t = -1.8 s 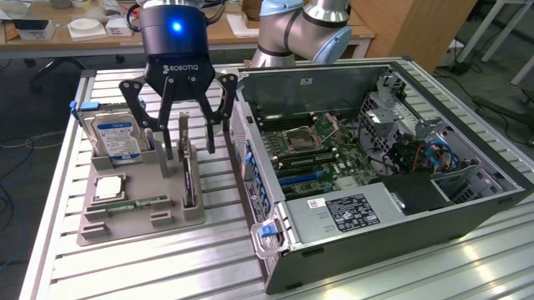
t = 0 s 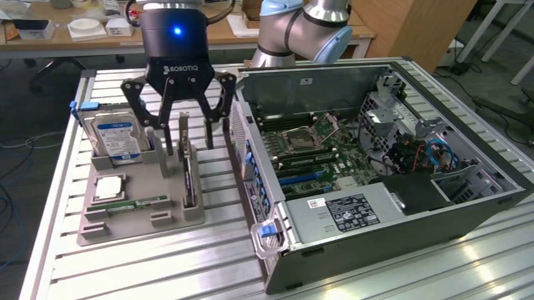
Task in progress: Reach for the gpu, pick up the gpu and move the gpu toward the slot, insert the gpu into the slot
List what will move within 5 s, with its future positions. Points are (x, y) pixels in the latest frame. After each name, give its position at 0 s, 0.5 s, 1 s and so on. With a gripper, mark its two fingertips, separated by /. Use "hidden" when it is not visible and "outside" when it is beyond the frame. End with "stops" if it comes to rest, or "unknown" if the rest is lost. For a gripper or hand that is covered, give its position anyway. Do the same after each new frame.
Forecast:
gripper: (208, 150)/(173, 156) (207, 146)/(173, 151) (206, 141)/(173, 146) (204, 135)/(172, 140) (203, 131)/(172, 136) (199, 130)/(168, 135) (196, 131)/(165, 136) stops

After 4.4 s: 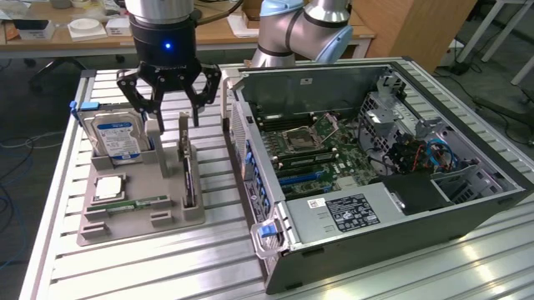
gripper: (194, 126)/(164, 130) (195, 127)/(164, 131) (195, 131)/(165, 135) (196, 137)/(165, 141) (197, 141)/(166, 145) (197, 144)/(167, 149) (197, 148)/(168, 152) (198, 151)/(169, 156) (198, 153)/(170, 157) (197, 156)/(169, 161) (198, 159)/(170, 164)

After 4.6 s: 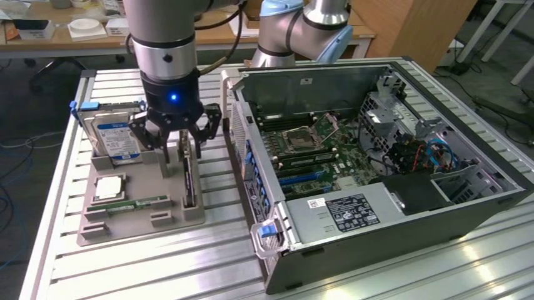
gripper: (197, 157)/(169, 161) (198, 160)/(170, 164) (198, 163)/(171, 168) (198, 166)/(172, 171) (199, 169)/(172, 174) (199, 172)/(173, 176) (200, 173)/(174, 178) (198, 174)/(176, 178) stops

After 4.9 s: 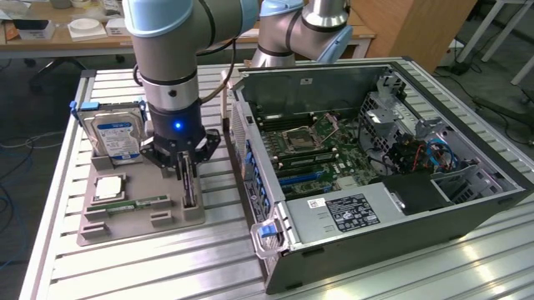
graphics card: (187, 166) (187, 166) (187, 166) (187, 166) (187, 166) (187, 165) (185, 158) (183, 151) (182, 144) (181, 136) (179, 127)
gripper: (194, 175)/(180, 178) (194, 176)/(180, 178) (194, 176)/(180, 178) (192, 176)/(183, 178) (192, 176)/(183, 178) (191, 174)/(182, 176) (190, 168)/(181, 169) (189, 160)/(180, 161) (188, 152)/(178, 153) (187, 143)/(176, 144) (185, 133)/(175, 134)

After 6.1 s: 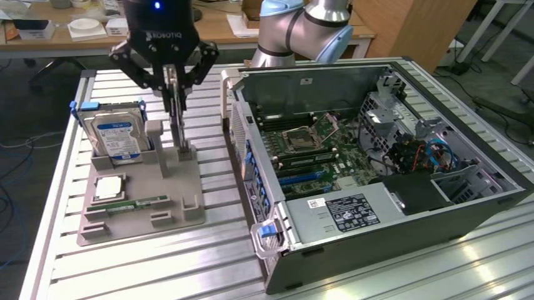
graphics card: (176, 106) (185, 101) (193, 96) (202, 91) (210, 86) (223, 85) (237, 85) (251, 85) (265, 86) (278, 87) (289, 87)
gripper: (182, 110)/(170, 111) (180, 98)/(168, 99) (180, 91)/(167, 92) (194, 91)/(182, 91) (210, 90)/(198, 91) (225, 89)/(214, 90) (239, 89)/(228, 90) (250, 89)/(240, 90) (264, 89)/(254, 89) (276, 89)/(266, 89) (288, 89)/(279, 89)

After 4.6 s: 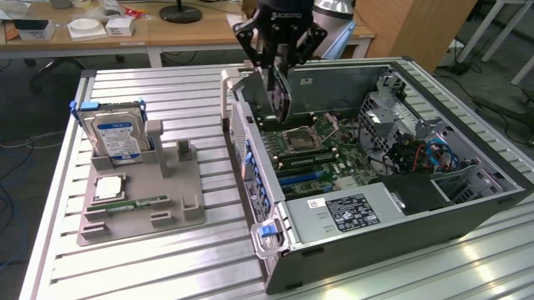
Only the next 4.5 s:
graphics card: (280, 87) (291, 88) (301, 88) (308, 89) (316, 89) (324, 90) (331, 90) (344, 89) (354, 89) (364, 90)
gripper: (279, 89)/(269, 89) (290, 89)/(280, 89) (298, 90)/(288, 91) (308, 91)/(299, 92) (320, 91)/(311, 92) (327, 92)/(318, 92) (330, 91)/(322, 93) (344, 91)/(336, 92) (355, 91)/(347, 92) (365, 91)/(357, 92)

